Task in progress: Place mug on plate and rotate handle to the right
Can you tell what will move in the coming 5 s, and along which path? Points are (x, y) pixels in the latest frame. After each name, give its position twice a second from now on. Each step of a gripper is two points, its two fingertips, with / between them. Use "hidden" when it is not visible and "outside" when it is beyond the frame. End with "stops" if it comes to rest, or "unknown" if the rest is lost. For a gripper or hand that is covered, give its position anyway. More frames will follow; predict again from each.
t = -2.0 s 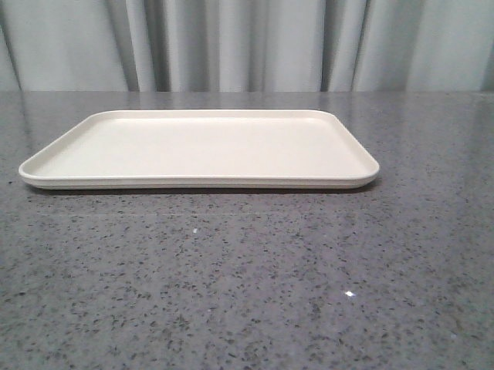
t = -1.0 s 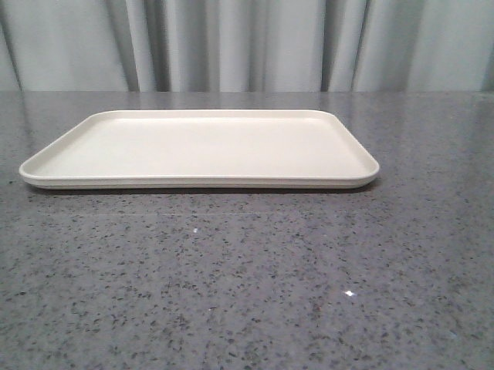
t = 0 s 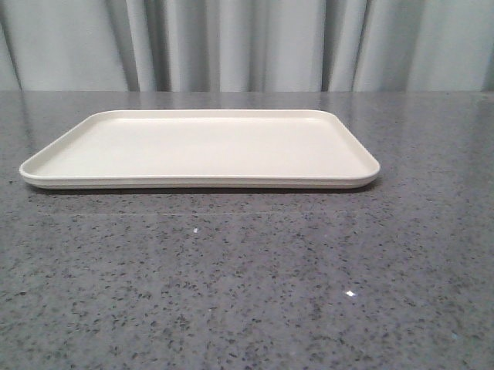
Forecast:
white smiley mug with black handle: hidden hidden hidden hidden hidden hidden hidden (161, 39) (182, 73) (194, 100) (197, 107)
left gripper: outside outside outside outside outside outside outside outside (147, 53)/(159, 56) (160, 81)/(172, 84) (162, 89)/(174, 92)

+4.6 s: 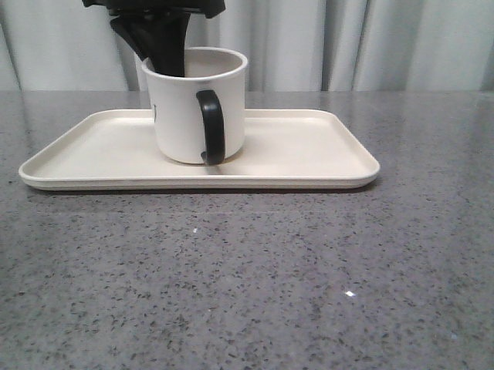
left gripper: (162, 87)/(174, 90) (161, 89)/(174, 92) (162, 59)/(192, 64) outside outside outside outside outside outside outside outside

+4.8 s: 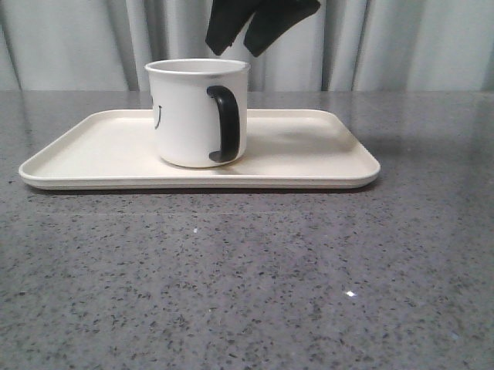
white smiley mug with black handle: (198, 113) (201, 112) (204, 97) (214, 54) (232, 4) (217, 24) (221, 54) (225, 80) (228, 94) (226, 106) (224, 110)
right gripper: (216, 55)/(255, 56) (219, 79)/(248, 83) (224, 79)/(242, 83) (228, 49)/(238, 52) outside outside outside (215, 61)/(222, 61) (216, 75)/(223, 75) (214, 86)/(221, 86) (213, 90)/(220, 90)

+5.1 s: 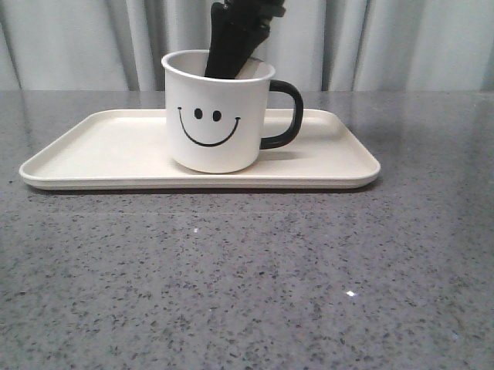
white smiley mug with black handle: (224, 111) (224, 111) (224, 111) (223, 112) (222, 114) (218, 117) stops

